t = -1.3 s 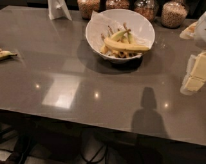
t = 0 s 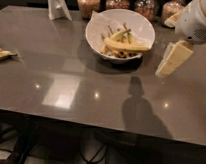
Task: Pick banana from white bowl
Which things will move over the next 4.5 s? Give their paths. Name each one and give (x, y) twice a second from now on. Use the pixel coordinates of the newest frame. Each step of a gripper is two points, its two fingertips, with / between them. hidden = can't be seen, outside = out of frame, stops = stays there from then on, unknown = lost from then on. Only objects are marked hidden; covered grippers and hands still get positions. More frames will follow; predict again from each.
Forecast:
robot gripper: (160, 75)/(166, 23) (143, 66)/(153, 19) (127, 56)/(141, 14) (123, 56)/(137, 16) (120, 53)/(130, 24) (117, 51)/(123, 33) (116, 54)/(121, 39) (116, 54)/(120, 41) (117, 53)/(121, 41) (118, 52)/(121, 41)

